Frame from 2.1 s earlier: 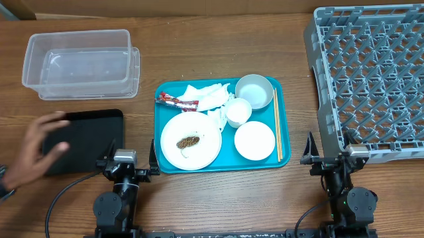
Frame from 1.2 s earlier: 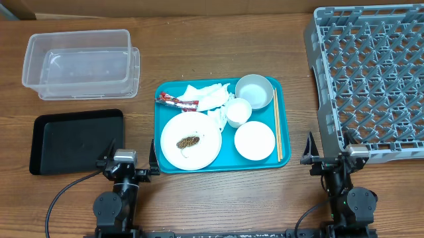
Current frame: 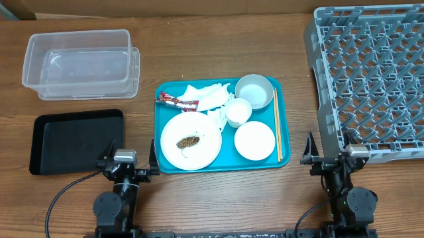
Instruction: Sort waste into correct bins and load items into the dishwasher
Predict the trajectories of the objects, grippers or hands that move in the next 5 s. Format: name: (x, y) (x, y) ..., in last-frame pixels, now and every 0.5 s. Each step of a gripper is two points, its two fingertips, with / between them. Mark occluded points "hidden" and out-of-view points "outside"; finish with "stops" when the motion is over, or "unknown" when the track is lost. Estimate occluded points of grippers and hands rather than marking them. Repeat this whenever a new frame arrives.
robot's left gripper: (116, 139)/(152, 140) (116, 139)/(152, 140) (116, 139)/(152, 140) (115, 139)/(151, 140) (161, 142)/(185, 157) (164, 143)/(188, 164) (150, 120)/(180, 129) (189, 143)/(223, 156) (204, 147)/(235, 160) (208, 147)/(226, 153) (212, 148)/(222, 151)

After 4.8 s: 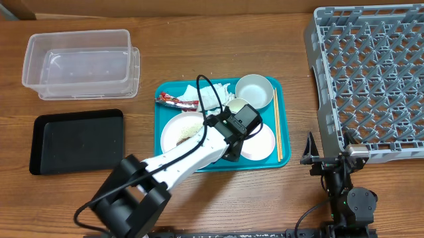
large white plate: (191, 141) (191, 141) (189, 141) (187, 141) (186, 138) (185, 132) (171, 124) (137, 121) (114, 123) (96, 122) (95, 118)
brown food scrap: (188, 142) (188, 142) (186, 142) (184, 142) (182, 139) (179, 134) (171, 128) hidden hidden (83, 132) (85, 132)
white rice: (193, 137) (193, 137) (191, 137) (189, 137) (188, 135) (188, 130) (181, 123) hidden hidden (95, 130) (93, 132)
robot's left gripper: (214, 146)/(225, 149) (213, 149)/(220, 151) (213, 148)/(218, 150) (214, 148)/(214, 148) (214, 143)/(214, 143) (211, 141)/(211, 141) (204, 124)/(204, 124) (162, 113)/(162, 113) (142, 109)/(142, 109) (118, 98)/(118, 98) (109, 94)/(109, 94)

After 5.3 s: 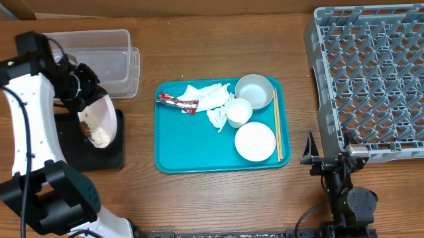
large white plate: (97, 118) (93, 122) (100, 115) (89, 117) (86, 123) (106, 125) (139, 127) (175, 142) (181, 142) (187, 142) (188, 140)
brown food scrap: (85, 131) (65, 157) (51, 167) stops
white rice: (97, 134) (85, 145) stops
robot's left gripper: (105, 93)/(105, 93) (93, 100)/(93, 99) (92, 95)/(92, 95) (73, 100)/(73, 100) (69, 102)/(68, 102) (79, 109)/(79, 109) (166, 120)/(166, 120) (205, 138)/(205, 138) (219, 145)/(219, 145) (215, 142)/(216, 142) (210, 140)/(217, 141)

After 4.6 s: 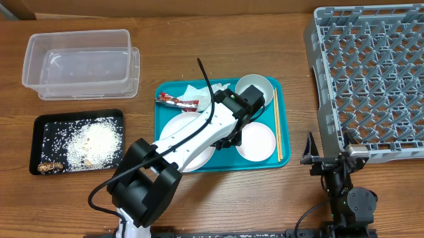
red wrapper: (177, 102) (177, 102) (177, 102) (177, 102) (177, 102) (177, 102) (177, 102) (177, 102) (177, 102) (178, 103) (181, 90)
robot's left gripper: (215, 141)/(216, 141) (207, 141)/(213, 142) (182, 104)/(214, 95) (168, 110)/(190, 87) (173, 109)/(188, 83) (172, 108)/(183, 85) (170, 110)/(181, 88) (171, 107)/(181, 89) (171, 110)/(179, 94) (172, 107)/(179, 96) (177, 96)/(177, 96)

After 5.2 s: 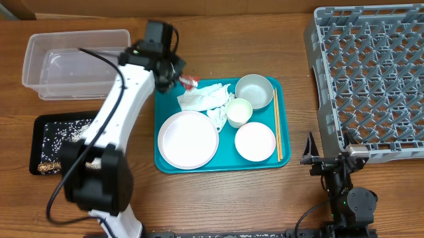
red wrapper: (182, 80) (144, 60) (106, 69) (105, 69) (105, 68) (105, 68) (105, 68) (105, 68) (105, 68) hidden hidden
large crumpled white napkin: (203, 97) (203, 97) (203, 97) (203, 97) (203, 97) (203, 97) (194, 88) (151, 35) (109, 48) (86, 70) (79, 68)
robot's left gripper: (173, 72)/(173, 72) (115, 51)/(115, 51) (86, 70)/(97, 47) (124, 53)/(138, 36) (193, 64)/(213, 63) (195, 94)/(215, 97) (205, 101)/(205, 101) (160, 34)/(161, 34) (82, 53)/(100, 41) (94, 60)/(117, 42) (171, 83)/(195, 75)

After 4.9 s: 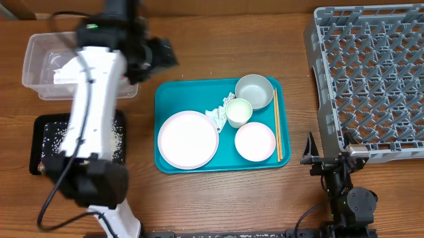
small crumpled white napkin: (219, 114) (219, 114) (219, 114) (219, 114) (219, 114) (219, 114) (219, 114) (204, 100) (169, 63) (110, 58) (89, 67)
robot's left gripper: (156, 78)/(182, 66) (191, 101)/(208, 98) (201, 100)/(220, 101) (206, 103)/(224, 105) (208, 103)/(226, 106) (208, 107)/(224, 109) (213, 109)/(218, 110) (213, 107)/(213, 107) (173, 55)/(173, 55) (101, 37)/(101, 36) (77, 57)/(92, 29)

